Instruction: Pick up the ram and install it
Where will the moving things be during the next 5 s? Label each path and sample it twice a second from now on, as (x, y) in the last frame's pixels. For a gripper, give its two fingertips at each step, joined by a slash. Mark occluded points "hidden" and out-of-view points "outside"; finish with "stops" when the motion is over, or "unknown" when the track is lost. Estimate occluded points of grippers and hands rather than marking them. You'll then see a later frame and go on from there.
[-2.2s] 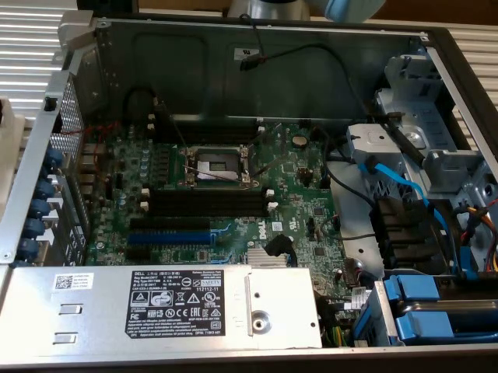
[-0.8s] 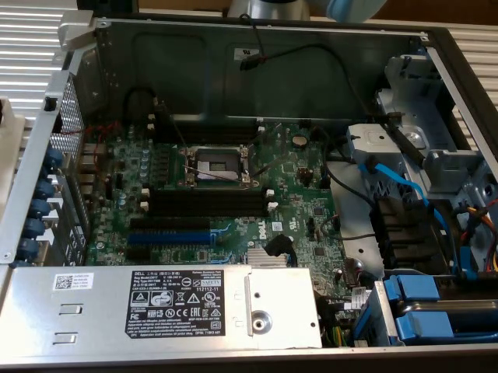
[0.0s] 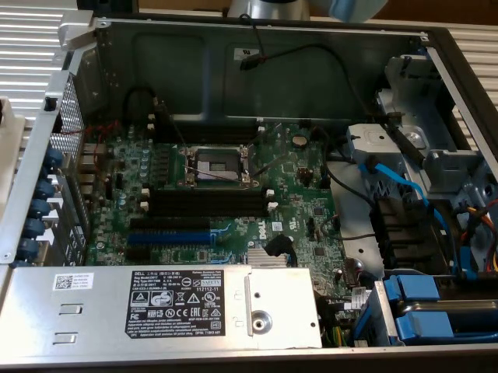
green RAM stick: hidden hidden hidden hidden hidden hidden hidden (4, 68) (14, 66) (31, 63) (48, 59)
gripper: outside outside outside outside outside outside outside outside (3, 60)/(2, 62) (19, 54)/(18, 56) (36, 51)/(36, 53)

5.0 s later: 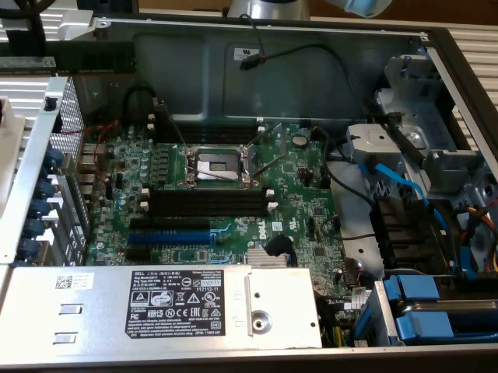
green RAM stick: (48, 59) (72, 59) (82, 52) (96, 46) (116, 42) (145, 43) (174, 45) (198, 49) (201, 59) (203, 67) (203, 71)
gripper: (36, 51)/(36, 53) (62, 51)/(61, 53) (75, 45)/(74, 47) (88, 37)/(87, 39) (113, 36)/(113, 37) (143, 37)/(143, 38) (172, 39)/(172, 41) (197, 44)/(197, 46) (198, 55)/(198, 56) (198, 62)/(198, 63) (198, 66)/(198, 68)

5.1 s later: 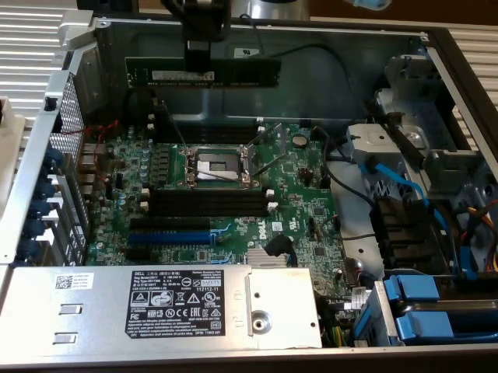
green RAM stick: (203, 72) (203, 80) (203, 85) (204, 89) stops
gripper: (198, 68)/(198, 69) (199, 75)/(199, 77) (199, 83)/(199, 84) (199, 91)/(199, 92) stops

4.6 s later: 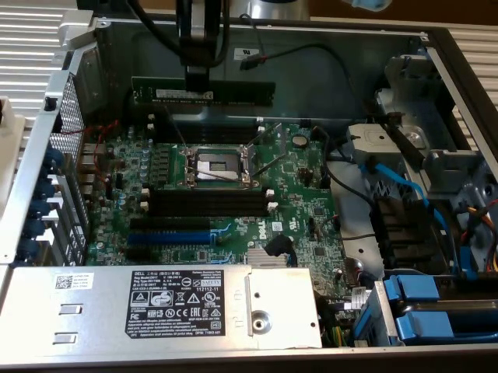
green RAM stick: (203, 92) (204, 92) (205, 96) (205, 104) (207, 112) (209, 120) (210, 127) (212, 135) (212, 144) (210, 154) (211, 162)
gripper: (199, 87)/(198, 88) (198, 87)/(198, 88) (201, 91)/(201, 92) (201, 100)/(201, 101) (201, 112)/(201, 113) (208, 120)/(208, 121) (209, 126)/(209, 128) (209, 133)/(209, 135) (207, 140)/(207, 141) (204, 151)/(204, 153) (209, 159)/(209, 160)

